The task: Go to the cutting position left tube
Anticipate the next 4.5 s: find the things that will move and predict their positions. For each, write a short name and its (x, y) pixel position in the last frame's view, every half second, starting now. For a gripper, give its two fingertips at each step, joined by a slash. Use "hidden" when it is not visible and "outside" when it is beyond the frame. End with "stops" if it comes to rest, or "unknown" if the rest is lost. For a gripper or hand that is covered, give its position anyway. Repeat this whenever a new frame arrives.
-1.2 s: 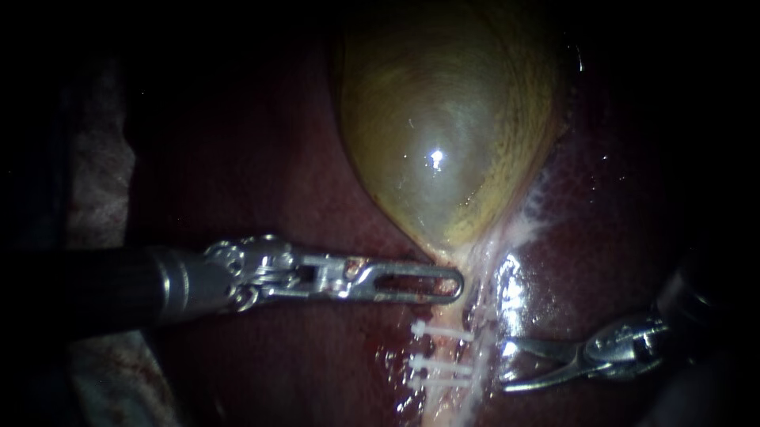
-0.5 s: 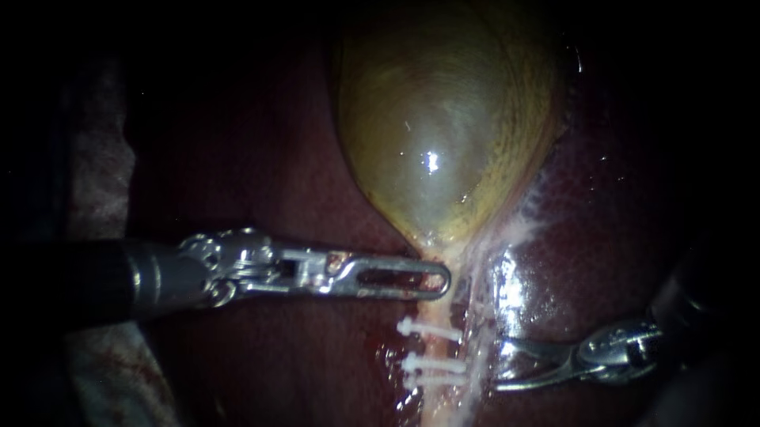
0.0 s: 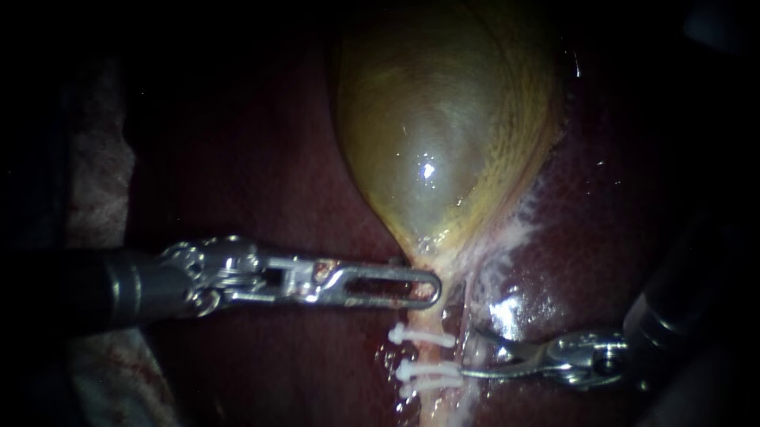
right gripper: (473, 329)/(460, 371) (455, 334)/(440, 376) (441, 340)/(423, 379) (434, 344)/(412, 380) (424, 349)/(401, 378) (414, 354)/(392, 374) (409, 359)/(395, 370) (403, 361)/(395, 366) stops

